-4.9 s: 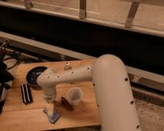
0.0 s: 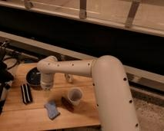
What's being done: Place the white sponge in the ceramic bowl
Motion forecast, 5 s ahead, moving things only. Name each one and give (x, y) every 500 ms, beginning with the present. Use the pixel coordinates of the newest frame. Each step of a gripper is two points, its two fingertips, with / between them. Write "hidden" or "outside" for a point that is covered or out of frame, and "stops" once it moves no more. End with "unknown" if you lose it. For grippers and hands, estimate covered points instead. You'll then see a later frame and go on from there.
robot's right gripper: (46, 100)/(45, 95) (47, 106)/(43, 94) (49, 108)/(44, 95) (50, 111)/(46, 98) (52, 114)/(48, 101) (52, 114)/(48, 101) (52, 113)/(48, 103) (50, 109)/(49, 107) (48, 107)/(47, 107) (44, 103)/(43, 102) (45, 108)/(41, 99)

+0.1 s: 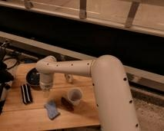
robot's right gripper: (45, 101)/(44, 95) (47, 107)/(43, 94) (49, 108)/(45, 95) (51, 112)/(47, 99) (52, 114)/(48, 101) (52, 114)/(48, 101) (51, 112)/(49, 104) (49, 109)/(49, 108) (46, 106)/(46, 105) (44, 104)/(43, 101) (46, 109)/(41, 98)

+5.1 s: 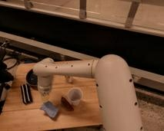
pale blue-white sponge: (50, 110) (50, 109) (50, 108) (50, 108) (50, 107) (50, 106) (51, 105) (51, 104) (51, 104) (51, 103) (50, 101)
robot's right gripper: (46, 109)/(41, 97) (46, 109)/(40, 95) (44, 106)/(38, 94) (54, 113)/(49, 98) (57, 116)/(52, 101) (55, 116)/(50, 101) (57, 120)/(52, 105) (56, 115)/(54, 108) (55, 111)/(55, 110) (55, 110)/(55, 108) (55, 100)/(55, 99)

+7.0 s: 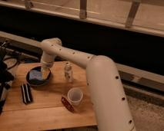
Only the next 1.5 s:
pale blue-white sponge: (37, 75) (31, 70) stops
robot's right gripper: (42, 77)/(42, 75) (36, 72)/(36, 70) (38, 76)/(36, 67) (39, 78)/(35, 65)

